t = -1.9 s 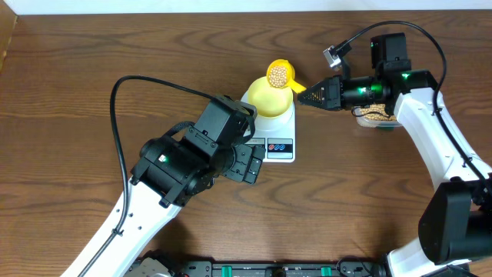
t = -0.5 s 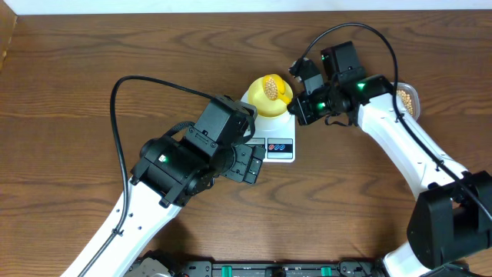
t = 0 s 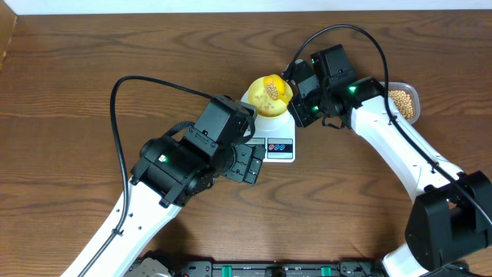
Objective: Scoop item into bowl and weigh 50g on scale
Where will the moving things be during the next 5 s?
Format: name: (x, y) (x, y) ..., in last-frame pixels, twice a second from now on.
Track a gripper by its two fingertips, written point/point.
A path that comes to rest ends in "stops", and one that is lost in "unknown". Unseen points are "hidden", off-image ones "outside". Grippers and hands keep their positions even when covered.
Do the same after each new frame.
yellow measuring scoop: (277, 89) (275, 87) (274, 86) (275, 84) (286, 75) (341, 69) (385, 73) (387, 82) (389, 91) (395, 96) (392, 99)
robot's right gripper: (290, 107)/(290, 107) (289, 105)/(289, 105) (290, 104)/(290, 104) (292, 104)/(292, 104) (293, 90)/(293, 90) (360, 92)/(360, 92) (398, 102)/(398, 102) (394, 116)/(394, 116) (395, 120)/(395, 120) (397, 124)/(397, 124) (390, 127)/(390, 127)

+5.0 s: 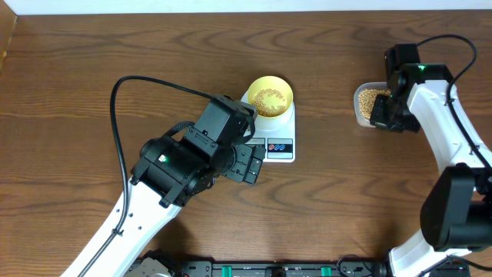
yellow measuring scoop: (392, 99) (389, 103) (389, 105) (387, 107) (381, 107) (379, 107) (376, 106) (376, 105) (379, 104) (377, 103) (386, 103)
robot's right gripper: (390, 127)/(390, 127) (377, 134)/(377, 134) (377, 132)/(377, 132) (372, 131)/(372, 131) (373, 131)/(373, 131) (377, 133)/(377, 133) (370, 132)/(370, 132) (372, 131)/(372, 131) (380, 131)/(380, 131) (377, 129)/(377, 129) (388, 128)/(388, 128)

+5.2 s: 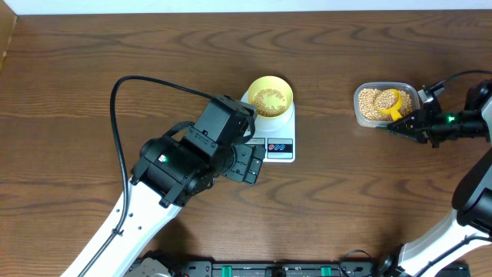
yellow measuring scoop: (390, 102) (387, 95) (383, 95) (360, 79) (323, 73) (301, 80) (278, 88) (277, 86) (278, 82) (275, 85) (279, 85)
robot's right gripper: (388, 128)/(388, 128) (386, 122)/(386, 122) (384, 123)/(384, 123) (370, 109)/(370, 109) (323, 107)/(323, 107) (295, 114)/(295, 114) (292, 117)/(292, 117) (295, 112)/(295, 112) (295, 107)/(295, 107) (293, 110)/(293, 110) (297, 110)/(297, 110)

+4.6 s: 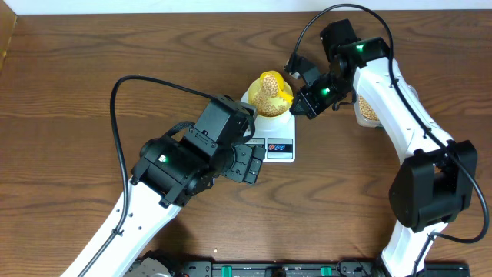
yellow measuring scoop: (274, 86) (280, 85) (279, 87) (277, 85) (276, 82) (277, 83) (285, 77) (303, 63) (339, 54) (326, 58) (291, 71)
robot's right gripper: (293, 110)/(293, 110) (299, 109)/(299, 109) (297, 110)/(297, 110) (298, 108)/(298, 108) (298, 103)/(298, 103) (300, 104)/(300, 104) (299, 104)/(299, 104) (324, 91)/(324, 91) (360, 85)/(360, 85) (344, 88)/(344, 88) (310, 98)/(310, 98)

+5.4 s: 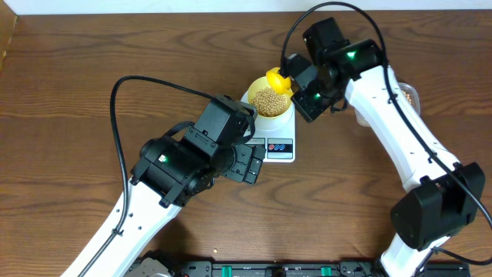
yellow measuring scoop: (281, 82) (276, 87) (274, 94) (274, 95) (274, 95) (274, 95) (274, 95) (271, 96) (265, 95) (267, 95) (273, 95)
robot's right gripper: (300, 107)/(300, 107) (296, 111)/(296, 111) (294, 115)/(294, 115) (295, 115)/(295, 115) (296, 114)/(296, 114) (294, 113)/(294, 113) (294, 114)/(294, 114) (295, 115)/(295, 115) (287, 121)/(287, 121) (286, 122)/(286, 122) (290, 119)/(290, 119)

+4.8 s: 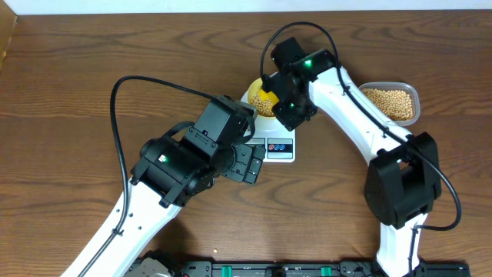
yellow measuring scoop: (271, 95) (275, 95) (275, 96) (273, 91) (279, 78) (314, 58) (364, 52) (404, 60) (407, 75) (404, 84) (401, 92)
robot's right gripper: (289, 120)/(289, 120) (292, 118)/(292, 118) (292, 119)/(292, 119) (290, 117)/(290, 117) (296, 103)/(296, 103) (327, 84)/(327, 84) (375, 85)/(375, 85) (411, 92)/(411, 92) (419, 104)/(419, 104) (409, 111)/(409, 111) (404, 117)/(404, 117)

